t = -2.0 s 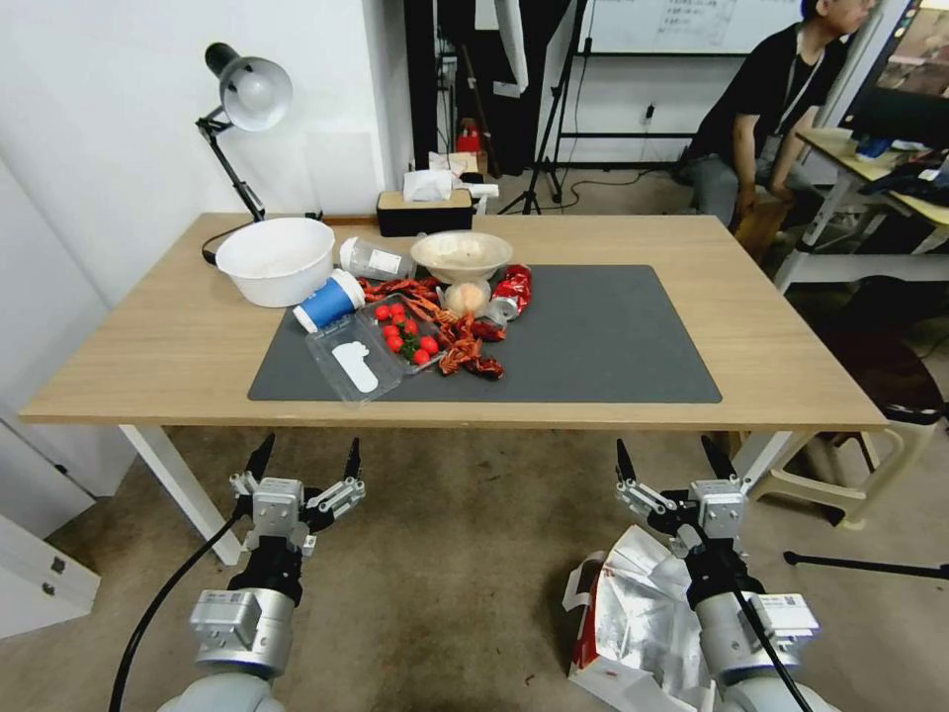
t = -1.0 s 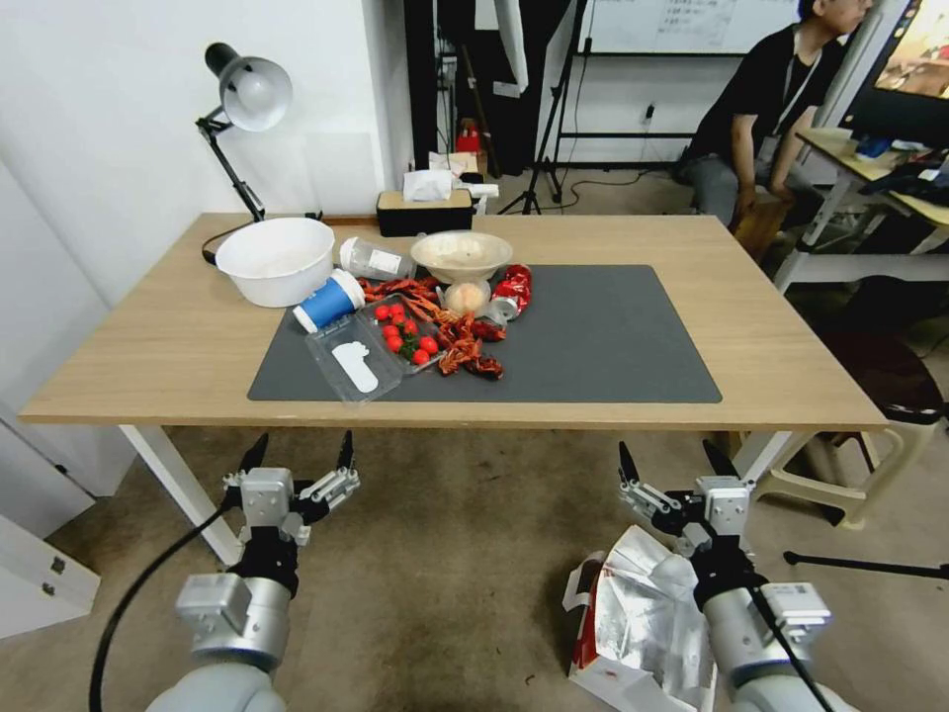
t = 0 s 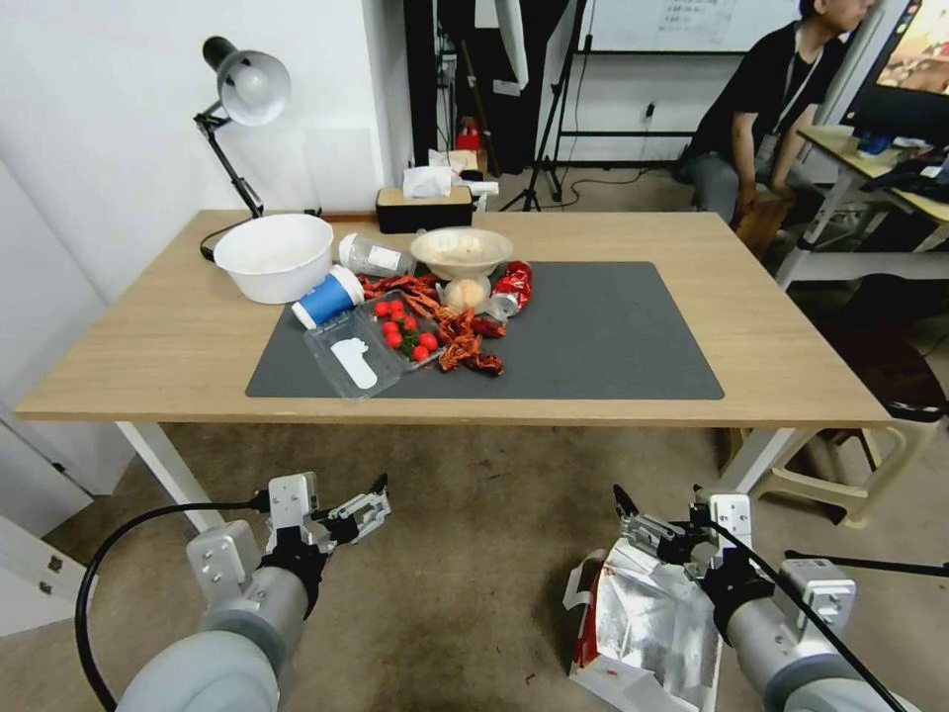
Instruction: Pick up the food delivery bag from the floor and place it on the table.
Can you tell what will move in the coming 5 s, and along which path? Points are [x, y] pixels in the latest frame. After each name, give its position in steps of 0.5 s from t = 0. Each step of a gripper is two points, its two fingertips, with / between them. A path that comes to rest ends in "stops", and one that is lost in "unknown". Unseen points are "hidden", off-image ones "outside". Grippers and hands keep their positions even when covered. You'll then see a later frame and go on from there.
red and white delivery bag: [648, 627] [650, 625] [653, 622] [655, 620] [659, 616] [662, 613] [665, 609] [668, 606] [671, 603] [675, 599] [679, 595]
robot's left gripper: [316, 493]/[387, 475] [302, 487]/[374, 468] [296, 469]/[369, 451] [293, 452]/[367, 436] stops
robot's right gripper: [695, 490]/[618, 489] [700, 484]/[622, 484] [700, 474]/[622, 474] [695, 464]/[618, 465] stops

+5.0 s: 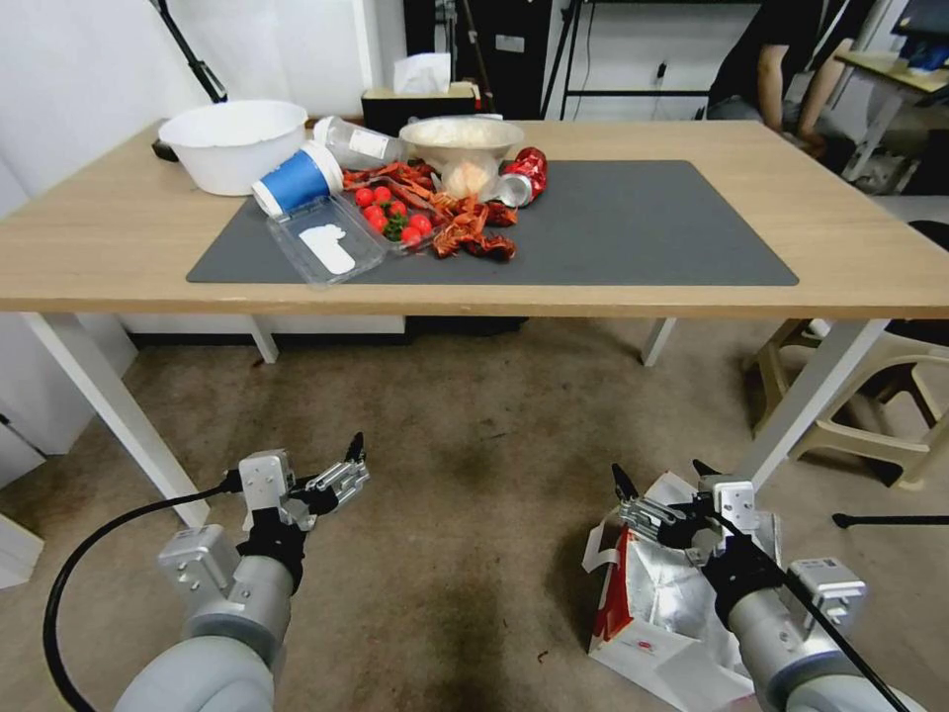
red and white delivery bag: [679, 595] [684, 590] [688, 587] [693, 583] [699, 579] [705, 575] [711, 570] [716, 567] stops
robot's right gripper: [695, 463]/[617, 466] [695, 464]/[617, 467] [696, 464]/[618, 467] [697, 465]/[618, 469] [697, 465]/[619, 469] [696, 467]/[619, 470] [697, 467]/[619, 471] [697, 467]/[619, 471] [718, 455]/[638, 456] [820, 456]/[733, 451] [872, 481]/[785, 476]

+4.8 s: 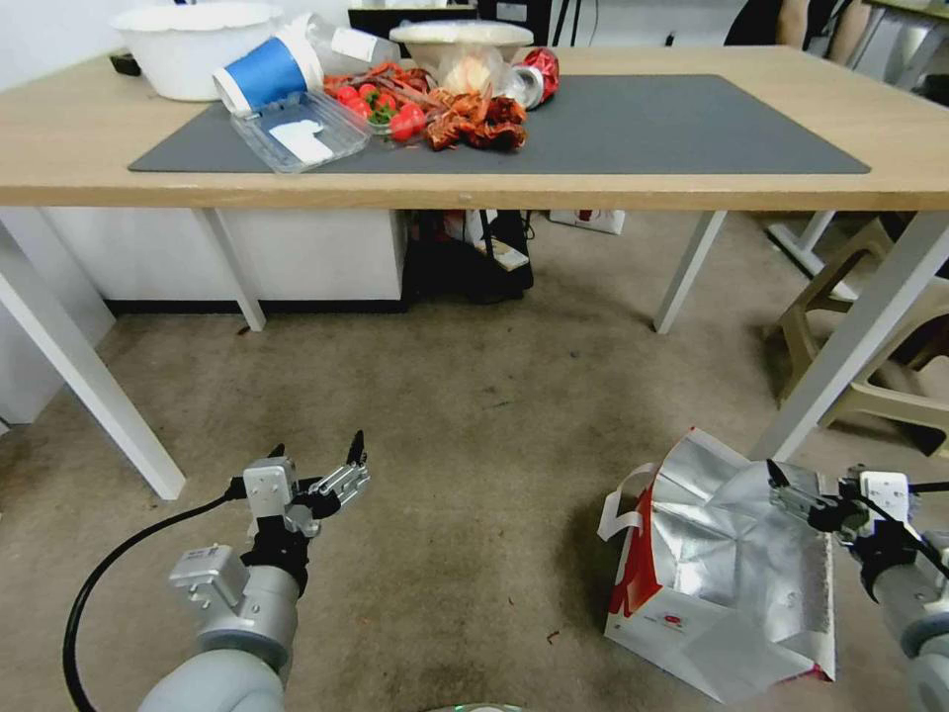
red and white delivery bag: [718, 567] [718, 567] [718, 567] [718, 567] [720, 566] [724, 565] [697, 550] [677, 550] [671, 560] [664, 568] [661, 576]
robot's left gripper: [287, 446]/[362, 433] [286, 449]/[361, 435] [289, 453]/[363, 437] [284, 451]/[358, 435] [284, 453]/[359, 437] [278, 452]/[353, 434] [274, 449]/[349, 431] [268, 450]/[344, 430] [259, 452]/[335, 429] stops
robot's right gripper: [866, 475]/[777, 469] [863, 474]/[781, 471] [846, 476]/[769, 476] [836, 490]/[763, 491] [812, 501]/[775, 500] [782, 492]/[782, 492] [723, 426]/[723, 426] [684, 427]/[684, 428] [685, 416]/[685, 416] [694, 423]/[694, 423] [690, 430]/[690, 430]

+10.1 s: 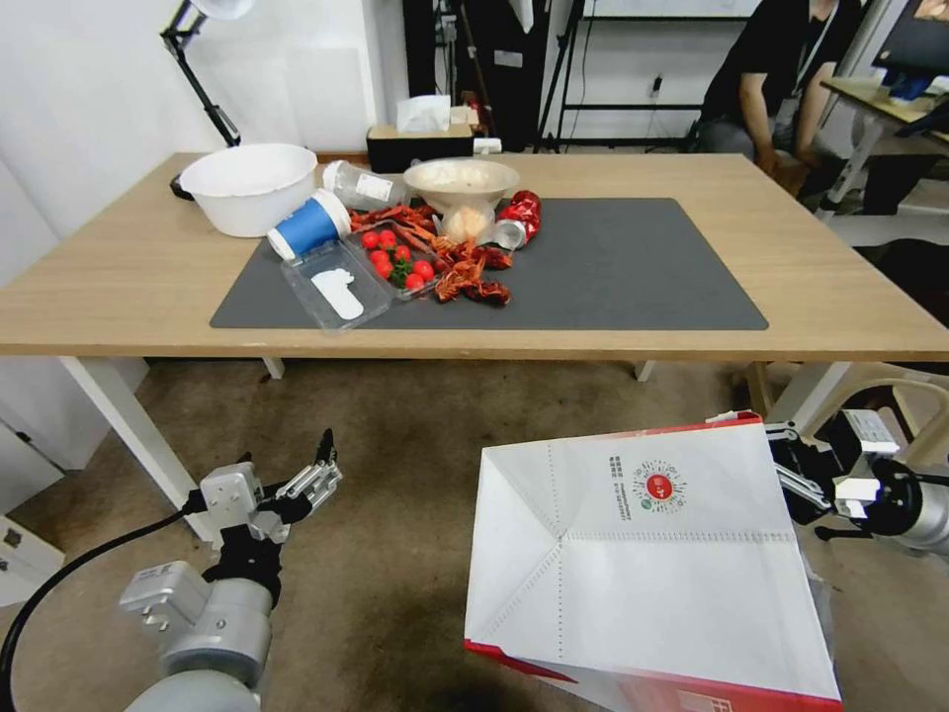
red and white delivery bag: [655, 590] [655, 590] [655, 590] [655, 590] [655, 589] [654, 587] [652, 586] [652, 586] [650, 586] [653, 549] [699, 472]
robot's right gripper: [683, 441]/[683, 442] [684, 440]/[684, 441] [683, 442]/[683, 442] [683, 442]/[684, 442] [684, 441]/[684, 441] [684, 439]/[684, 440] [684, 439]/[684, 440] [684, 438]/[684, 438] [682, 439]/[682, 439] [680, 434]/[680, 435] [779, 298]/[779, 298]

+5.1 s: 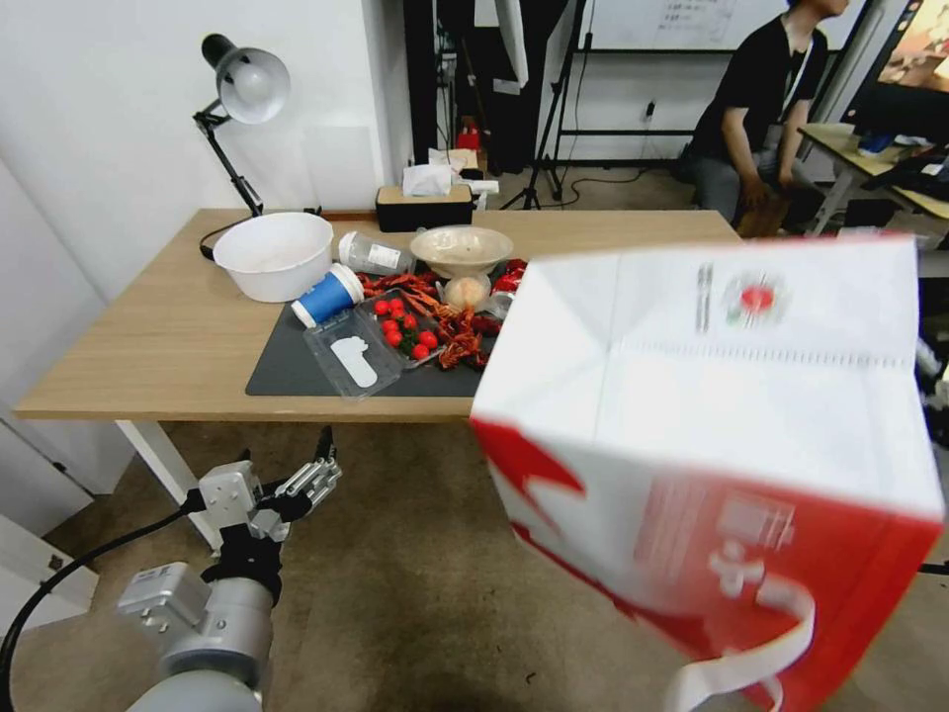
red and white delivery bag: [710, 455] [726, 385] [741, 315] [750, 294] [738, 288] [730, 285] [696, 273] [670, 267] stops
robot's left gripper: [253, 451]/[331, 428] [245, 451]/[324, 427] [243, 451]/[322, 427] [245, 448]/[324, 424] [241, 447]/[320, 423] [237, 448]/[316, 423] [236, 448]/[316, 423] [236, 448]/[315, 423] [235, 449]/[314, 423] [231, 452]/[312, 426] [230, 455]/[311, 429]
robot's right gripper: [794, 267]/[794, 268] [825, 160]/[824, 160] [825, 156]/[825, 156] [859, 168]/[859, 168] [838, 185]/[838, 185] [833, 194]/[829, 192] [857, 184]/[823, 170] [876, 190]/[815, 166] [860, 197]/[799, 177] [864, 192]/[794, 186] [792, 228]/[720, 245]

